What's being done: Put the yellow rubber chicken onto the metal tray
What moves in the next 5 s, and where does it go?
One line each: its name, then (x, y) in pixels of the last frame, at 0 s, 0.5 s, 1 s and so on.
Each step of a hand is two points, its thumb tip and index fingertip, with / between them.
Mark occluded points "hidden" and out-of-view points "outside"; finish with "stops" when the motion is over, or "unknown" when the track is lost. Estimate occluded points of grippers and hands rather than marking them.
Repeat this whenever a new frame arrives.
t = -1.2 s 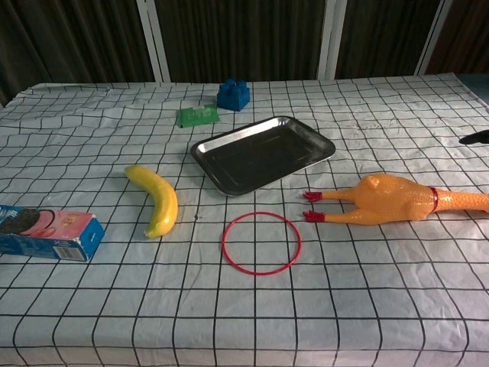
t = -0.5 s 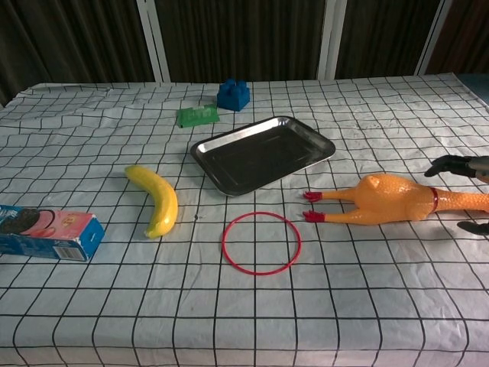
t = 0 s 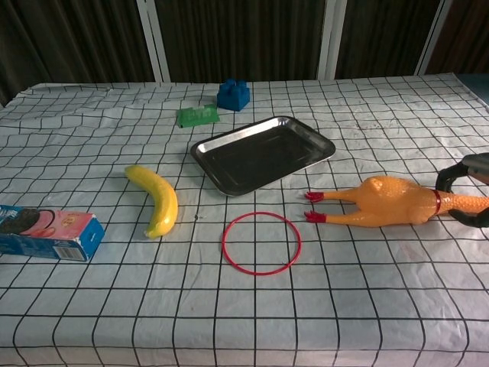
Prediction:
yellow rubber chicken: (415, 203) (400, 175) (357, 147) (273, 135) (199, 139) (158, 148) (150, 149) (160, 149) (160, 151) (157, 151) (162, 147)
left robot hand: outside outside outside outside (68, 193)/(87, 87) (98, 182)/(110, 108) (107, 173)/(110, 123) (104, 183)/(115, 112) (110, 194)/(123, 106) (114, 184)/(118, 117) (113, 178)/(117, 115)
right robot hand: (449, 212)/(439, 191) (441, 181)/(431, 161) (402, 146)/(390, 125) (318, 130)/(304, 108) (241, 134)/(228, 112) (201, 139)/(191, 117) (195, 137)/(186, 116) (202, 131)/(195, 110) (200, 135)/(193, 114) (199, 135)/(192, 114) (205, 130)/(198, 109)

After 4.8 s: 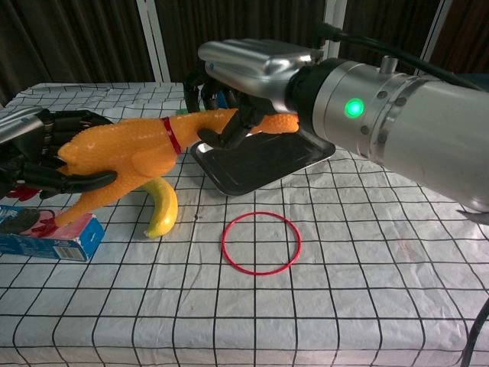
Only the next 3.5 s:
yellow rubber chicken: (156, 150) (171, 142) (229, 122) (262, 122) (261, 141) (273, 144) stops
left robot hand: (115, 175)/(113, 125) (109, 183)/(122, 99) (11, 152)/(25, 49) outside outside outside outside outside
right robot hand: (199, 133)/(192, 112) (214, 125)/(208, 104) (263, 113)/(258, 93) (290, 120)/(290, 104) (287, 145)/(286, 123) (312, 145)/(301, 90) (403, 145)/(376, 72) outside

